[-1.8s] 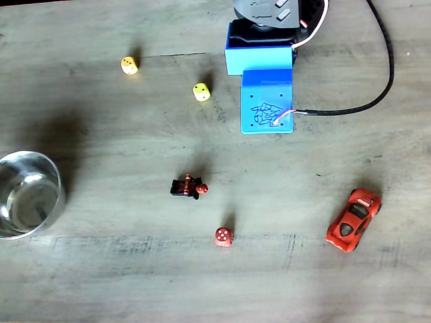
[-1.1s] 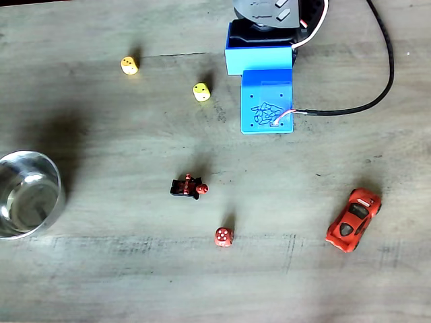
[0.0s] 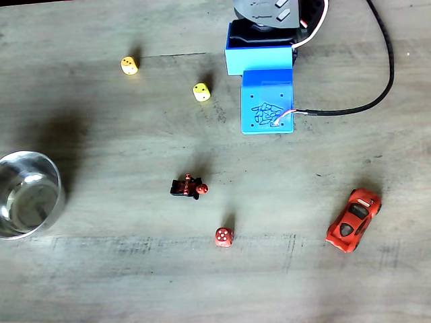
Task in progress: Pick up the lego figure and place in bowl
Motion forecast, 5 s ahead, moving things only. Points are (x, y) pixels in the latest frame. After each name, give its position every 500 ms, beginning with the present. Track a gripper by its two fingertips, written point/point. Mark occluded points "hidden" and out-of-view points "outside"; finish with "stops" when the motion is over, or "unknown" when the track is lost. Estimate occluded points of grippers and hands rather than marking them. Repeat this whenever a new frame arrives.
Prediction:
black robot gripper: (261, 102)/(267, 101) (257, 118)/(264, 117) (248, 145)/(255, 142) (225, 164)/(232, 163) (202, 184)/(209, 183) (182, 199)/(189, 200) (175, 199)/(182, 200) (183, 175)/(190, 176) (187, 156)/(194, 158) (184, 162)/(189, 169) (183, 167)/(187, 179)

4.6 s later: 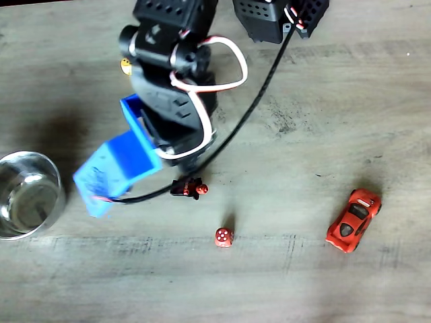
black and red lego figure: (189, 187) (189, 187) (189, 187) (189, 187) (189, 187) (189, 187) (189, 187) (189, 187) (189, 187) (191, 182) (162, 177)
black robot gripper: (183, 164)/(188, 173) (183, 167)/(187, 181) (183, 170)/(185, 189) (183, 173)/(184, 196) (179, 164)/(179, 190) (174, 173)/(173, 203) (183, 175)/(182, 206) (191, 177)/(191, 209) (193, 176)/(193, 209) (193, 177)/(193, 199) (165, 173)/(166, 194)

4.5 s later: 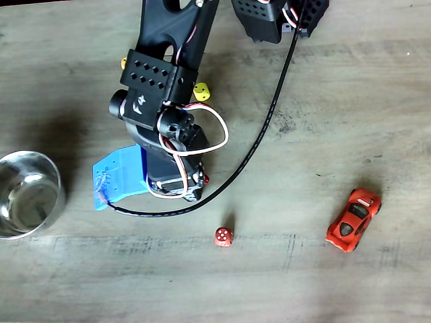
black and red lego figure: (191, 182) (162, 177) (134, 173) (101, 170) (49, 176) (14, 173) (8, 170) (12, 197) (15, 203) stops
black robot gripper: (193, 177)/(193, 199) (165, 173)/(166, 194) (138, 168)/(140, 189) (106, 166)/(109, 186) (54, 175)/(54, 196) (19, 173)/(17, 194) (13, 169)/(9, 191) (12, 169)/(13, 201) (12, 170)/(16, 209) (12, 170)/(9, 188) (19, 177)/(16, 189)

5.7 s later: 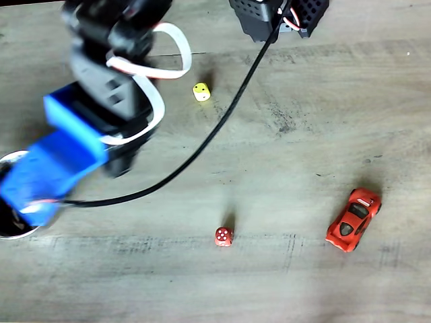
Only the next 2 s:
black robot gripper: (112, 171)/(116, 176) (178, 120)/(185, 123) (245, 70)/(253, 70) (264, 58)/(271, 57) (262, 62)/(269, 61)

